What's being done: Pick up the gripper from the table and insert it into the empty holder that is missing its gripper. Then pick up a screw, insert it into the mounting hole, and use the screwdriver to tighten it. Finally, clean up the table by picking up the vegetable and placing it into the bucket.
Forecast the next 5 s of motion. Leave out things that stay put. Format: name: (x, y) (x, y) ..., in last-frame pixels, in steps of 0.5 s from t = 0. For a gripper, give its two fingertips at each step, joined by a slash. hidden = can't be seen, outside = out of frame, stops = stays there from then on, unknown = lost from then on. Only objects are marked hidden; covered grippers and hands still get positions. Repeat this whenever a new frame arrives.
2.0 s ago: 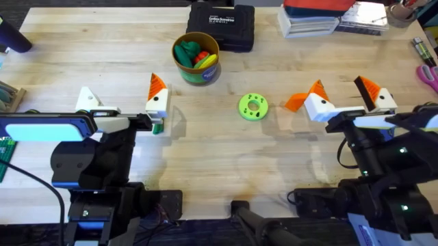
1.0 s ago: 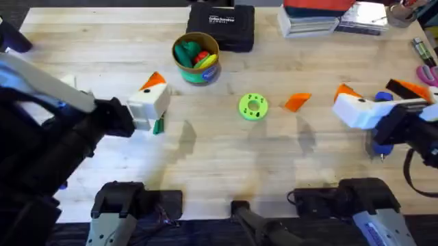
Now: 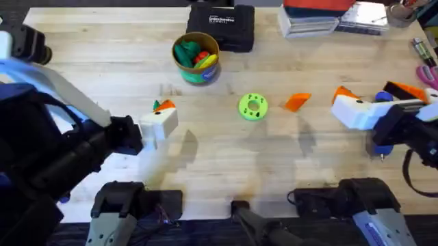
orange gripper fingertip: (297, 102) (297, 102) (297, 102) (297, 102) (297, 102) (297, 102) (297, 102) (297, 102) (297, 102) (298, 97) (293, 86)
left gripper: (89, 103)/(169, 100) (130, 88)/(195, 99) (155, 85)/(213, 107) (161, 85)/(218, 111) (177, 94)/(228, 131) (185, 99)/(233, 142) stops
right gripper: (342, 86)/(387, 82) (342, 86)/(387, 82) (342, 86)/(387, 82) (342, 86)/(387, 82) (339, 90)/(385, 86) (324, 92)/(367, 83) (303, 106)/(315, 90) (294, 109)/(293, 94) (297, 107)/(295, 96) (299, 98)/(298, 94) (293, 87)/(295, 85)

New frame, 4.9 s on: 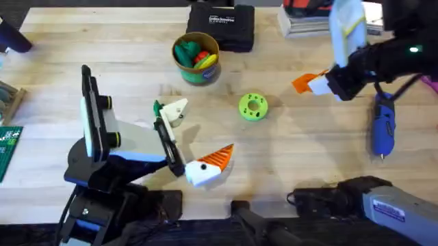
orange gripper fingertip: (305, 83) (260, 96) (216, 110) (203, 113) (199, 113) (196, 113) (192, 111) (181, 105) (180, 105) (178, 103) (176, 101)
left gripper: (186, 99)/(233, 143) (186, 99)/(233, 143) (186, 99)/(233, 143) (186, 99)/(233, 143) (186, 99)/(233, 143) (186, 98)/(233, 143) (183, 97)/(231, 140) (176, 93)/(228, 129) (174, 93)/(227, 127) (173, 93)/(225, 125) (170, 92)/(223, 122)
right gripper: (305, 83)/(307, 80) (261, 96)/(263, 97) (217, 108)/(220, 115) (205, 109)/(210, 118) (203, 108)/(208, 117) (201, 107)/(206, 116) (197, 104)/(203, 113) (185, 100)/(190, 109) (180, 101)/(185, 110) (177, 100)/(182, 110) (174, 98)/(180, 108)

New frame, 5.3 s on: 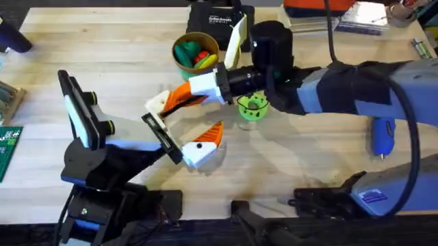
orange gripper fingertip: (174, 100) (174, 100) (177, 103) (178, 103) (179, 104) (187, 109) (191, 111) stops
left gripper: (168, 91)/(222, 120) (168, 91)/(222, 120) (172, 92)/(224, 124) (173, 92)/(225, 125) (174, 92)/(226, 126) (199, 103)/(231, 137) (212, 108)/(233, 143) stops
right gripper: (172, 97)/(178, 107) (172, 96)/(177, 106) (174, 95)/(180, 105) (174, 94)/(181, 104) (174, 93)/(181, 104) (177, 88)/(189, 100) (198, 76)/(216, 86) (229, 81)/(246, 86) (249, 109)/(258, 107) (254, 114)/(258, 110) (252, 107)/(255, 104)

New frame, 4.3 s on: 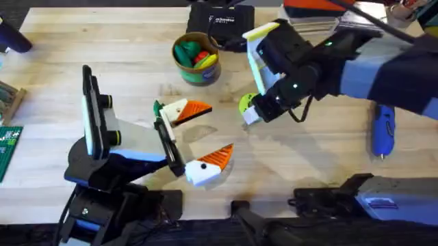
right gripper: (255, 117)/(259, 112) (253, 110)/(256, 107) (250, 103)/(253, 101) (202, 85)/(204, 85) (180, 107)/(182, 106) (179, 109)/(181, 108) (176, 104)/(178, 103) (177, 111)/(179, 110) stops

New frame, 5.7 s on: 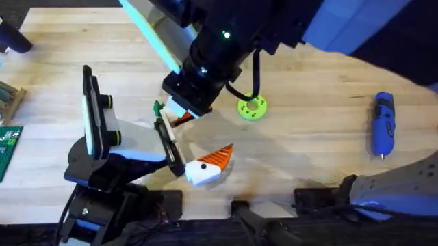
orange gripper fingertip: (191, 112) (191, 112) (191, 112) (191, 112) (191, 112) (194, 116) (199, 123) (201, 127) stops
small black screw: hidden hidden hidden hidden (179, 110) (181, 115) (184, 123) (186, 128) stops
left gripper: (212, 109)/(233, 143) (212, 109)/(233, 143) (213, 109)/(233, 143) (212, 109)/(233, 143) (213, 109)/(233, 143) (215, 113)/(231, 139) (220, 120)/(226, 131) (222, 124)/(223, 126) stops
right gripper: (177, 111)/(179, 110) (177, 111)/(179, 110) (175, 114)/(181, 109) (174, 118)/(191, 97) (197, 95)/(214, 71) (223, 100)/(235, 71) (250, 125)/(255, 89) (281, 127)/(290, 96) (317, 97)/(347, 87) (348, 86)/(391, 90) (366, 102)/(406, 110)

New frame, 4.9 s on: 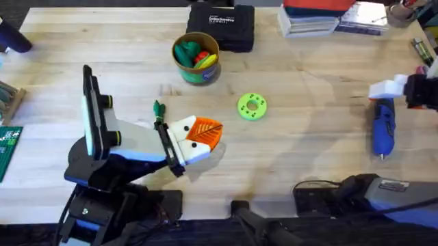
blue electric screwdriver: (383, 125) (383, 125) (382, 124) (381, 118) (373, 101) (349, 72) (324, 42) (239, 37) (190, 42) (170, 52) (166, 58)
right gripper: (368, 99)/(409, 107) (358, 113)/(397, 122) (363, 109)/(394, 118) (371, 104)/(393, 112) (365, 84)/(386, 89) (345, 52)/(365, 50) (324, 20)/(344, 10) (228, 15)/(251, 1) (170, 31)/(192, 9) (148, 53)/(167, 22) (147, 66)/(164, 34)

